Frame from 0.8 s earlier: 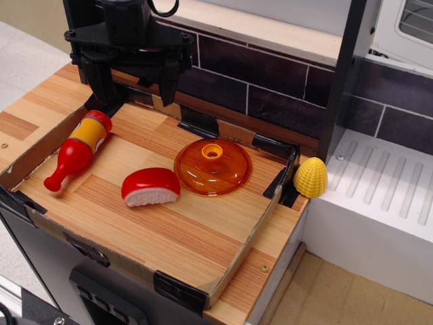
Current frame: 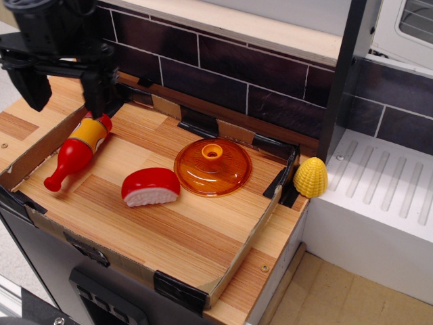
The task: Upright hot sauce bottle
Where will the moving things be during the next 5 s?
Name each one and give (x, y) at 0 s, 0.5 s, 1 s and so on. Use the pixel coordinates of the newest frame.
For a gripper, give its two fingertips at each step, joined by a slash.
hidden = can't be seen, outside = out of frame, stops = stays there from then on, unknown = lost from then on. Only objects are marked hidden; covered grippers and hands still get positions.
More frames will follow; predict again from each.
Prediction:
red hot sauce bottle: (80, 148) (80, 148) (80, 148) (80, 148) (80, 148) (79, 148) (69, 142) (59, 135) (58, 143) (62, 148) (69, 154)
black robot gripper: (38, 110)/(97, 116) (30, 131)/(86, 141) (23, 152)/(75, 166) (22, 171)/(69, 188) (25, 176)/(71, 191) (34, 185)/(64, 194) (29, 177)/(53, 183) (19, 165)/(45, 169) (21, 154)/(49, 159) (31, 143)/(60, 147) (41, 139)/(68, 142)

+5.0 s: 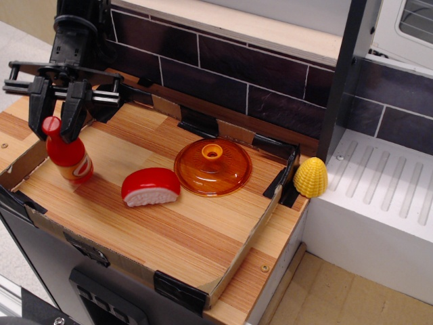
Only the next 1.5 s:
red hot sauce bottle: (69, 154) (71, 168) (74, 173) (74, 174)
black robot gripper: (41, 139)/(68, 142) (39, 149)/(68, 150) (30, 156)/(83, 154) (25, 130)/(91, 126)

